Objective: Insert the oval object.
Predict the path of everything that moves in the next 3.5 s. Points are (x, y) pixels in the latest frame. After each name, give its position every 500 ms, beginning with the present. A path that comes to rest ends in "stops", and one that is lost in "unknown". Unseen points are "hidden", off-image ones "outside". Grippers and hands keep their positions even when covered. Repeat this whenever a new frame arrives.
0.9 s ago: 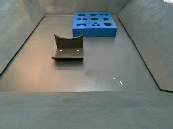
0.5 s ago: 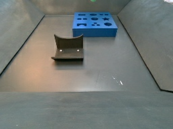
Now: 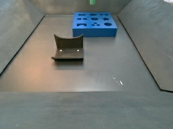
green oval peg: (92, 2) (94, 5) (97, 6) (97, 5) (97, 6) (95, 7) stops

